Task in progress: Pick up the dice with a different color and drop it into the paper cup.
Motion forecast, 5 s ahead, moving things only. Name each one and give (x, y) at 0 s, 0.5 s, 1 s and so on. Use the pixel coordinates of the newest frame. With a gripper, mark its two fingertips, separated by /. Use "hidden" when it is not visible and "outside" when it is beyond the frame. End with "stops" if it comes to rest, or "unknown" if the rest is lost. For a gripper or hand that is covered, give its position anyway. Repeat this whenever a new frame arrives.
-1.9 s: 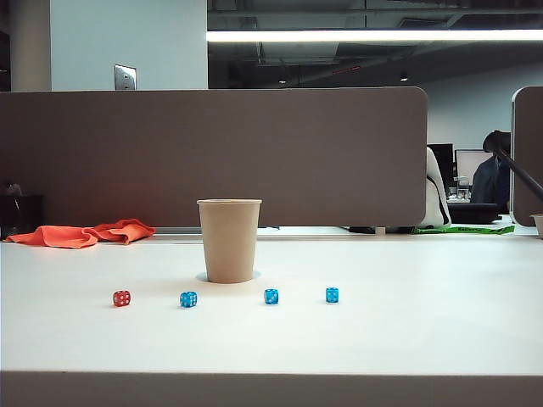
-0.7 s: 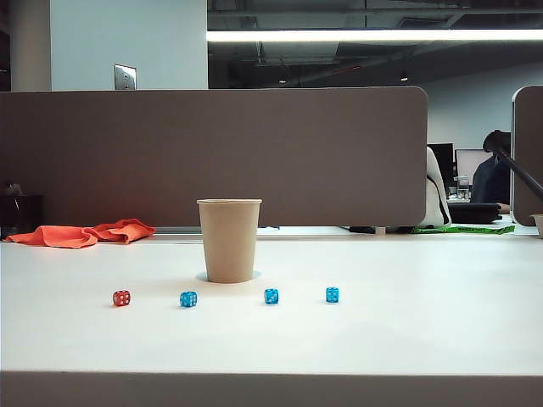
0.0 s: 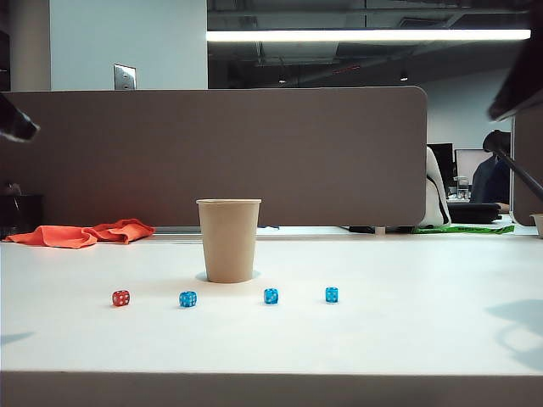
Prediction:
robot's left gripper: (23, 131)/(24, 130) (37, 120)/(39, 119) (37, 119)/(39, 119) (34, 130)/(35, 130) (63, 192)/(66, 193) (80, 203)/(86, 210) (85, 222)/(89, 231) (99, 241)/(104, 250) (109, 251)/(116, 260) (109, 263)/(116, 273) (109, 268)/(118, 278)
robot's right gripper: (490, 118)/(490, 118) (409, 149)/(409, 149) (404, 141)/(404, 141) (404, 141)/(404, 141) (404, 141)/(404, 141) (405, 144)/(405, 144) (405, 146)/(405, 146) (402, 142)/(402, 142) stops

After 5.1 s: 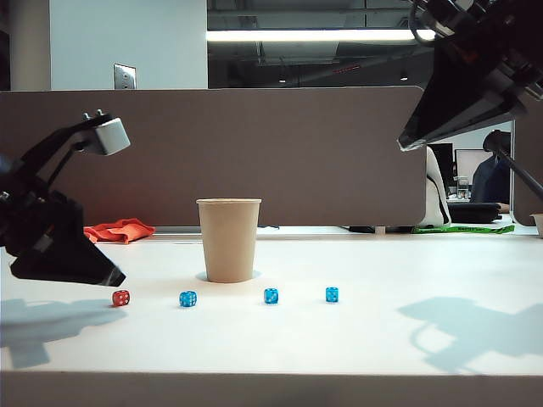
robot's left gripper: (108, 269)/(117, 279) (109, 273)/(120, 282) (111, 280)/(122, 289) (113, 276)/(124, 285) (114, 286)/(121, 291) (116, 287)/(119, 290) (116, 287)/(120, 290) (118, 281)/(120, 283) (118, 266)/(133, 271) (110, 278)/(124, 285) (108, 291)/(121, 297)

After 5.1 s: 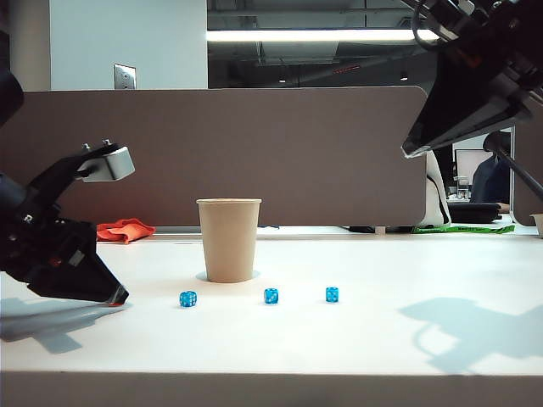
red die: (117, 298) (123, 298) (123, 298) (123, 298) (124, 298) (127, 295) (151, 244) (184, 187) (207, 168) (217, 190) (219, 194)
robot's left gripper: (108, 291)/(121, 297) (111, 292)/(118, 296) (111, 292)/(122, 299) (113, 294)/(124, 301) (118, 294)/(125, 298) (121, 294)/(123, 296) (146, 239)/(150, 239) (180, 162)/(183, 162) (202, 170)/(205, 170) (220, 193)/(223, 192) (214, 194)/(218, 194)
robot's right gripper: (406, 149)/(406, 149) (406, 149)/(406, 149) (406, 148)/(406, 148) (407, 149)/(407, 149) (407, 149)/(407, 149) (407, 149)/(407, 149) (407, 149)/(407, 149) (410, 150)/(410, 150) (409, 148)/(409, 148) (406, 159)/(406, 159) (405, 165)/(405, 165)

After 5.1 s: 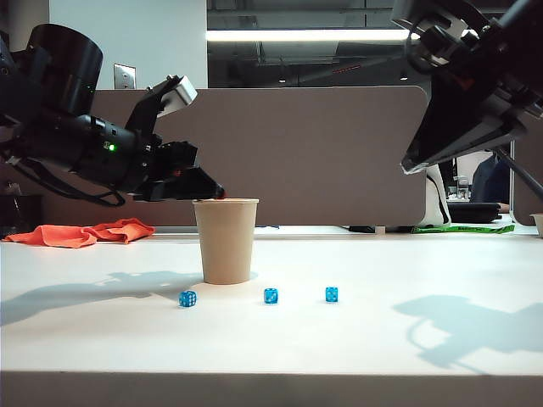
red die: (218, 193) (226, 177) hidden hidden hidden hidden hidden hidden hidden hidden hidden
robot's left gripper: (211, 194)/(222, 193) (217, 177)/(229, 175) (214, 183)/(230, 179) (221, 161)/(223, 161) (183, 118)/(185, 118) (85, 86)/(87, 85) (43, 93)/(45, 93) outside outside outside outside
robot's right gripper: (405, 165)/(405, 165) (405, 165)/(405, 165) (405, 165)/(405, 165) (404, 163)/(404, 163) (416, 115)/(416, 115) (509, 100)/(509, 100) outside outside outside outside outside

